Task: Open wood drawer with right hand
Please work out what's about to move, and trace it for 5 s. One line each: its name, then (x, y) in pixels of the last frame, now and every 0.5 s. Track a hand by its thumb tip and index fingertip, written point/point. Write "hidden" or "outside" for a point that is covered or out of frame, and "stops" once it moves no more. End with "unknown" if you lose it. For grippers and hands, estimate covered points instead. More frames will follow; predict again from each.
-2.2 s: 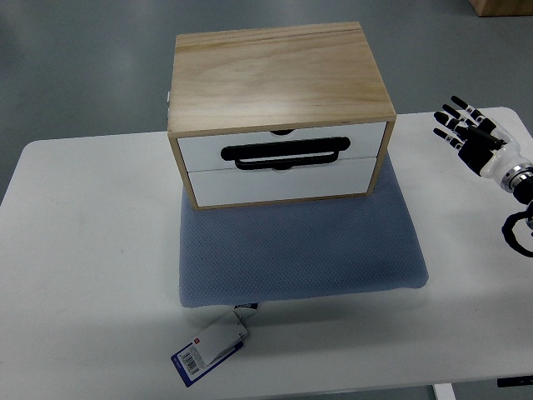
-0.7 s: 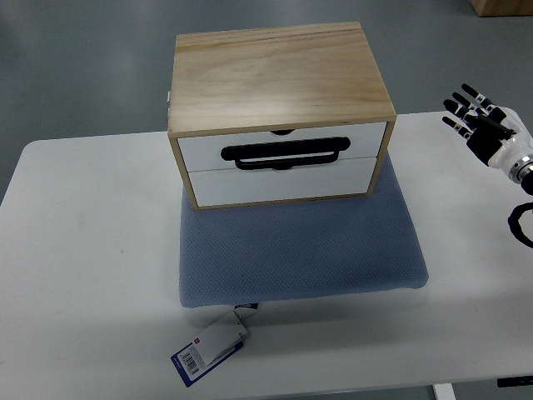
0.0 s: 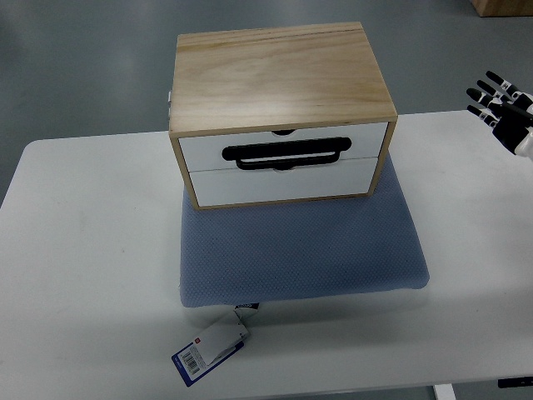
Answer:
black and white robot hand: (469, 92)/(487, 73) (516, 56)/(531, 27) (479, 28)/(464, 5) (399, 44)/(390, 12) (374, 72)/(366, 37) (349, 99)/(342, 61) (322, 136)/(314, 99) (292, 186)/(278, 155) (294, 198)/(286, 168) (294, 188)/(287, 153) (294, 189)/(291, 152)

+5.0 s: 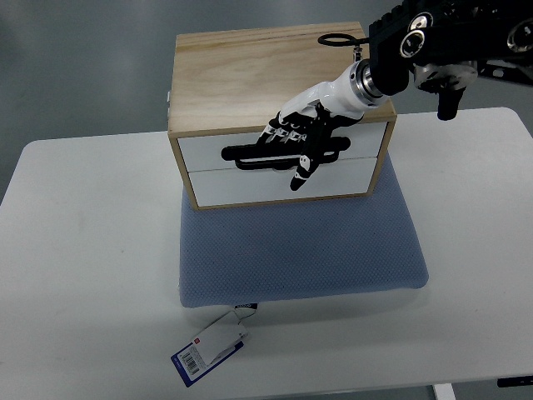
white-fronted wooden drawer with black handle: (283, 148) (283, 148) (286, 157) (287, 162) (287, 165) (288, 166) (289, 171) (290, 174) (289, 168) stops
black and white robot hand: (294, 189)/(291, 152) (296, 196)/(297, 161) (308, 211)/(304, 179) (317, 217)/(311, 187) (322, 223)/(315, 193) (324, 224)/(316, 193) (330, 231)/(320, 199) (336, 237)/(324, 206) (345, 210)/(333, 181) (377, 108)/(360, 89) (396, 47)/(376, 34)

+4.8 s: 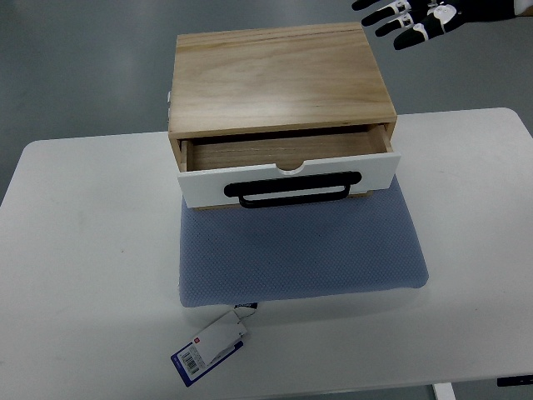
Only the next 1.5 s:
black and white robot hand: (396, 47)/(376, 34) outside (487, 48)/(498, 34) (459, 90)/(473, 76)

